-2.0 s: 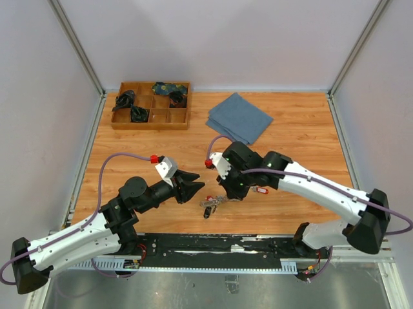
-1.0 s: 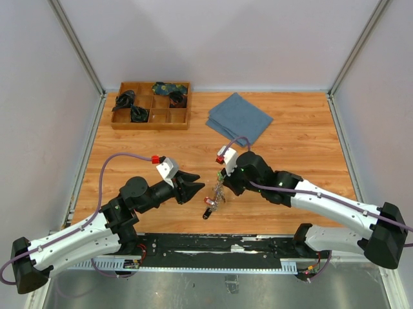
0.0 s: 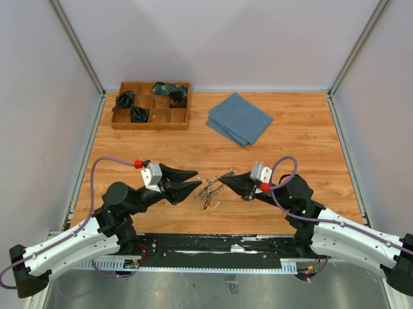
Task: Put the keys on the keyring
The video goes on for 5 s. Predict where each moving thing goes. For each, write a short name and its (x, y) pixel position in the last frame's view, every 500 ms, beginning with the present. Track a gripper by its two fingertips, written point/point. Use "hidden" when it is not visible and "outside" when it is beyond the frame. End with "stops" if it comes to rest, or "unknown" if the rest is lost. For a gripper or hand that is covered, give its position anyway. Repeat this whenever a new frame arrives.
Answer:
keyring with bunch of keys: (213, 188) (216, 198) (213, 193) (214, 196) (212, 196) (211, 197) (214, 198) (213, 198) (213, 197) (215, 195) (217, 196)
robot's left gripper: (198, 172)/(202, 180) (201, 169)/(204, 181) (209, 176)/(210, 187) (211, 180)/(212, 188) (213, 183)/(213, 185) (213, 184)/(213, 184) (214, 185)/(214, 185) (214, 185)/(214, 185) (213, 183)/(213, 189) (214, 181)/(214, 187) (215, 179)/(215, 184)
robot's right gripper: (219, 178)/(219, 178) (218, 182)/(218, 181) (215, 185)/(215, 185) (214, 186)/(214, 185) (213, 186)/(213, 185) (214, 186)/(214, 183) (217, 188)/(218, 181) (217, 188)/(217, 184) stops

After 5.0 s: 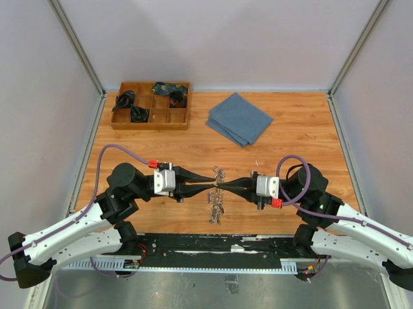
keyring with bunch of keys: (217, 196) (215, 194) (213, 189) (216, 192) (214, 190) (210, 188) (211, 190) stops
robot's left gripper: (215, 180)/(215, 184) (215, 182)/(215, 182) (212, 176)/(212, 176) (210, 177)/(210, 177) (208, 174)/(208, 174) stops
robot's right gripper: (217, 185)/(217, 185) (217, 182)/(217, 180) (240, 174)/(247, 162) (250, 173)/(261, 171) (256, 184)/(269, 185) (257, 190)/(268, 192) (256, 193)/(264, 195) (255, 190)/(261, 192) (254, 190)/(258, 191) (257, 189)/(257, 189) (259, 180)/(266, 180)

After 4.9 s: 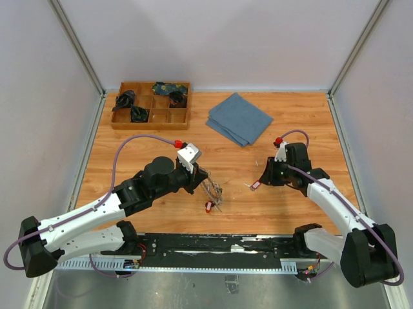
keyring with bunch of keys: (212, 191) (212, 191) (212, 191) (212, 191) (212, 191) (212, 191) (213, 189) (215, 183) (219, 180) (219, 177) (222, 182)
key with red tag: (254, 185) (254, 185) (254, 185) (254, 185) (253, 185) (251, 182) (251, 177) (239, 170) (228, 171) (227, 174) (224, 171)
robot's left gripper: (207, 174)/(207, 174) (207, 174)/(207, 174) (208, 174)/(208, 174) (208, 174)/(208, 174) (208, 174)/(208, 174) (208, 174)/(208, 174) (207, 172)/(207, 172) (209, 165)/(209, 165) (220, 171)/(220, 171) (219, 167)/(219, 167) (220, 167)/(220, 167)
robot's right gripper: (260, 180)/(264, 180) (254, 184)/(263, 184) (253, 188)/(261, 188) (251, 188)/(259, 187) (253, 188)/(257, 187) (255, 188)/(255, 188) (253, 168)/(253, 168) (244, 159)/(245, 158) (229, 169)/(230, 168) (230, 169)/(230, 168) (225, 167)/(225, 167)

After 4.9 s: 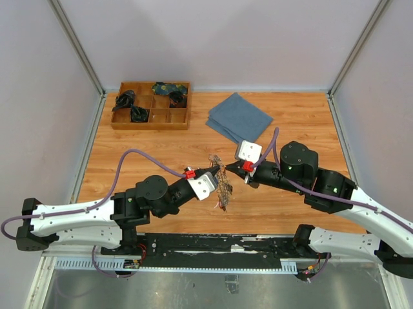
keyring with bunch of keys: (222, 182) (221, 178) (221, 178) (221, 179) (222, 180) (218, 184) (216, 200) (216, 201) (216, 201) (218, 203) (229, 203)
robot's left gripper: (220, 166)/(220, 166) (221, 166)/(221, 166) (221, 166)/(221, 166) (221, 166)/(221, 166) (222, 166)/(222, 166) (215, 170)/(215, 170) (213, 185)/(213, 185) (215, 189)/(215, 189) (216, 191)/(216, 191) (215, 186)/(217, 192) (220, 181)/(224, 194)
robot's right gripper: (225, 167)/(226, 167) (223, 167)/(223, 167) (226, 164)/(226, 163) (227, 163)/(227, 162) (226, 163)/(227, 162) (231, 173)/(234, 165) (223, 185)/(224, 176) (218, 191)/(218, 184) (217, 193)/(217, 188) (218, 192)/(218, 191) (231, 190)/(231, 190)

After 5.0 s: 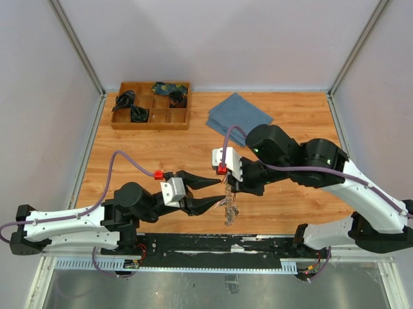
keyring with bunch of keys: (230, 203) (233, 211) (234, 213) (231, 203) (220, 186) (218, 187) (218, 189) (214, 183) (214, 183) (216, 186) (217, 188)
key with red tag: hidden (239, 203) (238, 203) hidden (224, 180) (218, 177) stops
robot's left gripper: (221, 181)/(225, 195) (228, 185)/(232, 200) (233, 194)/(234, 199) (233, 191)/(233, 191) (221, 175)/(221, 175) (216, 172)/(216, 172) stops
robot's right gripper: (232, 191)/(232, 190) (237, 198)/(237, 198) (236, 198)/(236, 198) (234, 199)/(234, 192) (233, 168)/(239, 160) (221, 170)/(226, 163) (219, 169)/(222, 165) (219, 170)/(220, 169) (219, 169)/(219, 169) (221, 170)/(221, 170) (221, 172)/(223, 169)

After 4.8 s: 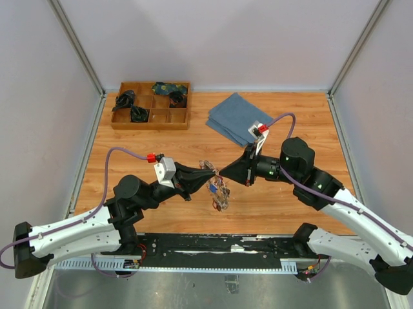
keyring with bunch of keys: (217, 186) (218, 191) (220, 196) (221, 197) (221, 196) (225, 197) (232, 201) (234, 203) (232, 203) (225, 199) (220, 194)
key with red tag: (219, 178) hidden hidden hidden hidden hidden (239, 196) (241, 195) (239, 195) hidden hidden
robot's left gripper: (215, 172)/(215, 172) (218, 177)/(218, 177) (220, 183)/(220, 183) (220, 184)/(220, 184) (220, 184)/(220, 184) (217, 176)/(219, 185) (228, 176)/(230, 188) (234, 183)/(235, 192) (235, 188)/(235, 190) (229, 185)/(229, 185) (219, 178)/(219, 178)
robot's right gripper: (220, 171)/(220, 171) (229, 174)/(232, 165) (228, 183)/(229, 172) (223, 184)/(224, 177) (221, 185)/(221, 185) (231, 179)/(231, 179) (239, 191)/(239, 191) (239, 191)/(239, 190) (237, 190)/(237, 190) (232, 189)/(234, 177) (224, 172)/(230, 167)

